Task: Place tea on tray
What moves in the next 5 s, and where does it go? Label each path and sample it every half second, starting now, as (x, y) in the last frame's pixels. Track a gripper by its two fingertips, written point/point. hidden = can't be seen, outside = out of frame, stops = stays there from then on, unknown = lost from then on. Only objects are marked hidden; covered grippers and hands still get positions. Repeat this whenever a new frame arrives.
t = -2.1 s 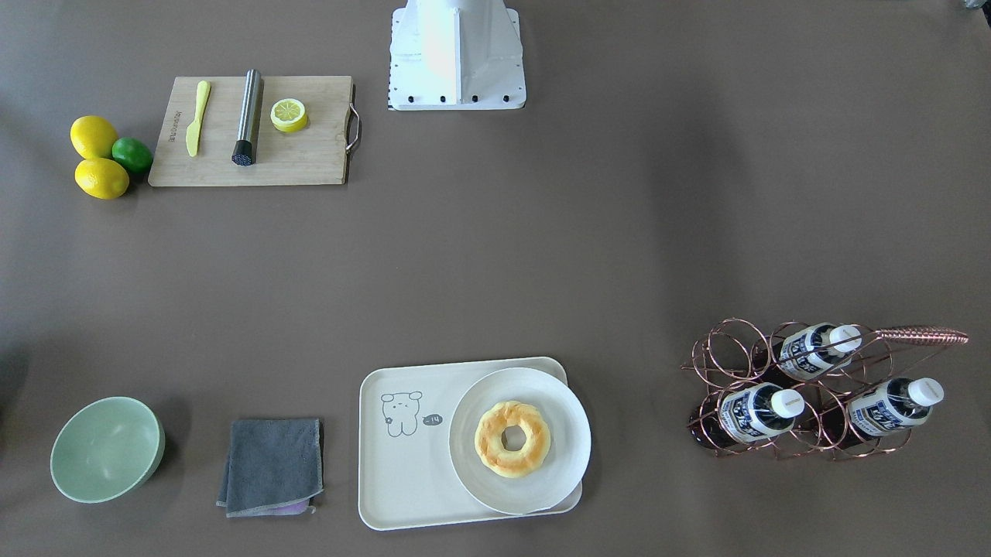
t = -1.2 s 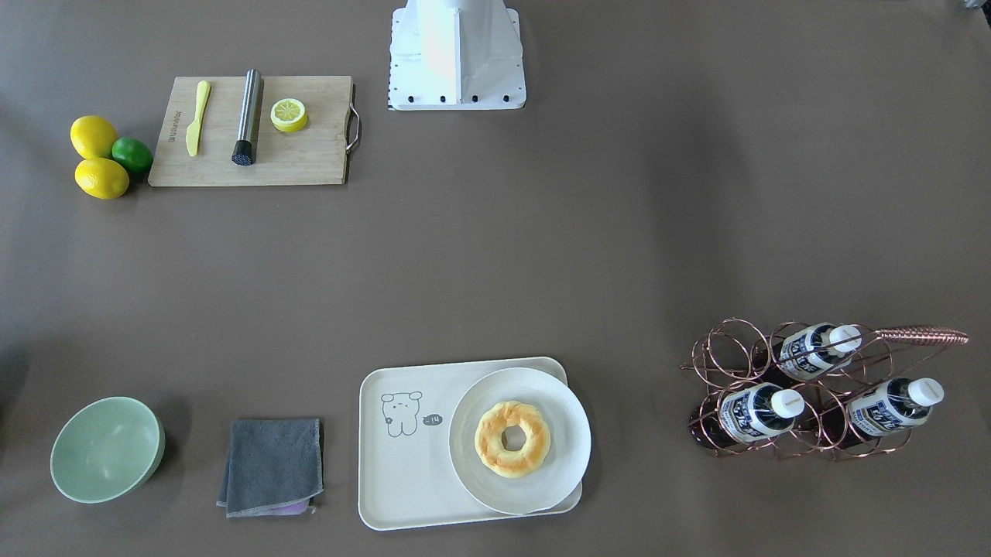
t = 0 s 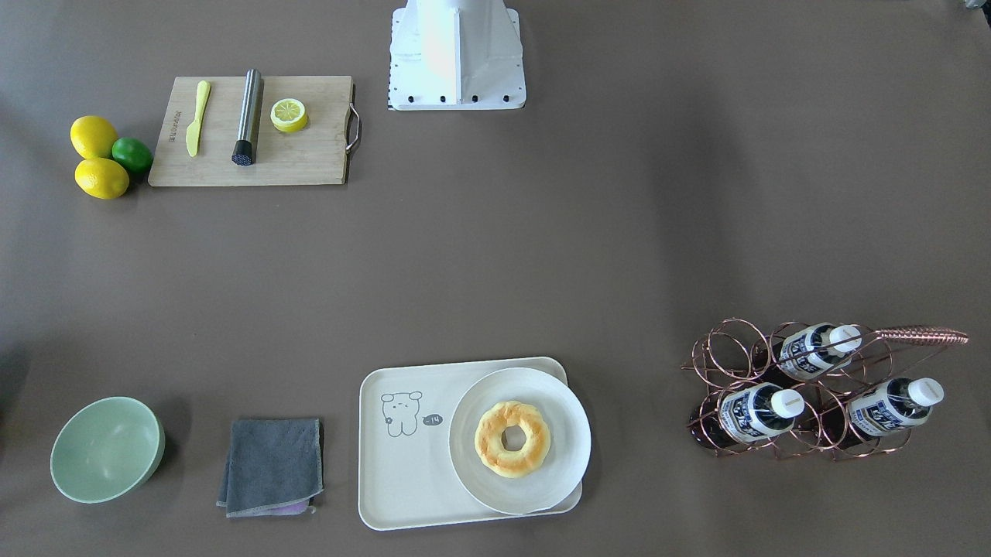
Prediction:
dark tea bottle with white cap: (802, 353) (802, 353) (802, 353) (802, 353) (802, 353) (802, 353) (802, 353) (802, 353) (802, 353) (816, 330) (831, 306)
robot's left gripper: outside outside outside outside (978, 221)/(912, 214) (902, 289)/(832, 279) (870, 318)/(804, 308) (872, 335)/(811, 326) (864, 345)/(816, 338) (864, 348)/(838, 345) (910, 334)/(883, 330)

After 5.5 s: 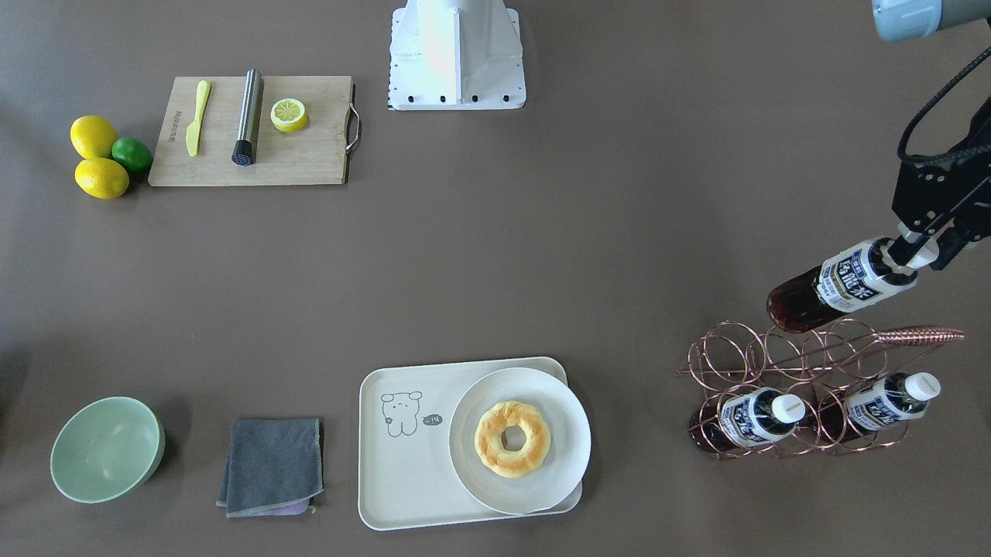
dark tea bottle with white cap: (844, 285) (722, 254) (600, 224) (486, 195) (480, 197) (474, 199) (469, 201) stops
robot's left gripper: (928, 263)/(898, 259) (751, 190)/(724, 187) (575, 164)/(550, 164) (506, 164)/(483, 164) (492, 168)/(469, 168) (489, 169)/(467, 169) (489, 172)/(466, 172) (507, 162)/(452, 161) (589, 169)/(523, 163) (703, 208)/(639, 198) (808, 245)/(746, 229)
robot's right gripper: outside outside outside outside outside outside outside (97, 171)/(26, 192) (328, 145)/(262, 154) (444, 124)/(377, 126) (497, 132)/(434, 132)

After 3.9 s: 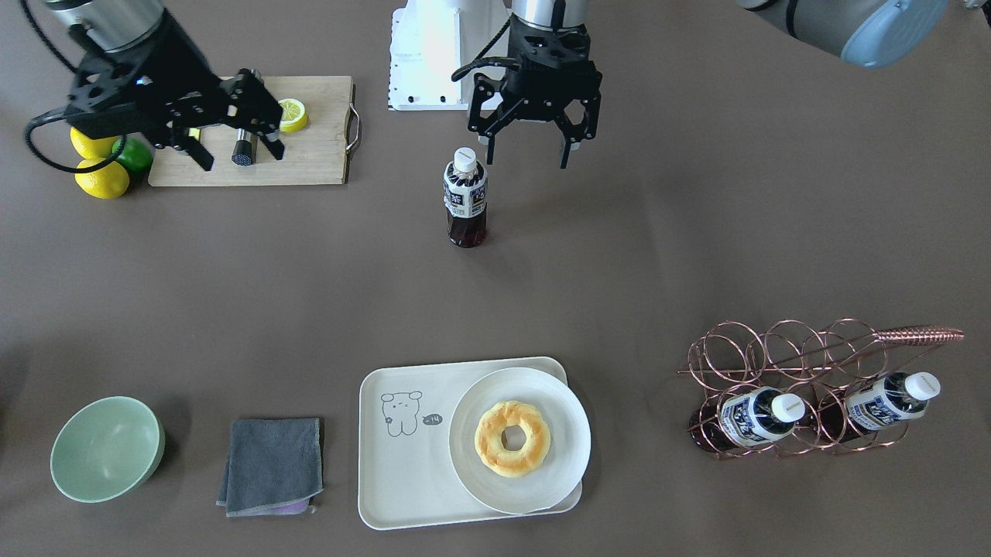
dark tea bottle with white cap: (466, 200) (466, 200) (466, 200) (466, 200) (466, 200) (466, 200) (465, 200) (464, 200) (463, 202) (443, 225) (410, 290)
robot's left gripper: (560, 165)/(494, 161) (672, 194)/(607, 185) (787, 239)/(725, 224) (823, 249)/(761, 233) (821, 254)/(759, 237) (819, 260)/(758, 243) (820, 260)/(758, 243) (820, 259)/(758, 243) (819, 257)/(757, 241) (821, 247)/(759, 229) (899, 198)/(838, 180)
robot's right gripper: (276, 157)/(209, 168) (420, 122)/(353, 126) (490, 128)/(425, 128) (491, 155)/(435, 157) (489, 171)/(436, 174) (479, 174)/(453, 176) (476, 173)/(454, 174) (482, 172)/(447, 174) (477, 172)/(454, 174) (462, 190)/(438, 191) (402, 265)/(375, 267)

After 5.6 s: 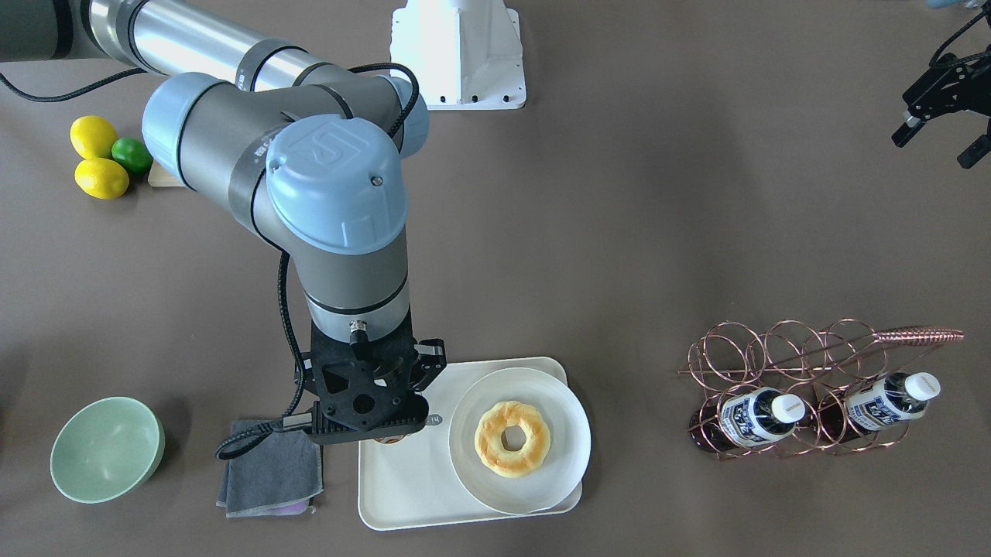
robot's left gripper: (961, 163)/(900, 143) (964, 162)/(903, 141) (964, 162)/(903, 142) (964, 164)/(903, 144) (968, 172)/(907, 153) outside/(959, 175) outside/(971, 182) outside/(972, 178) outside outside outside
robot's right gripper: (397, 402)/(367, 406) (400, 423)/(372, 427) (404, 426)/(376, 431) (423, 420)/(364, 430) (403, 387)/(314, 400) (154, 298)/(60, 319) outside outside outside stops

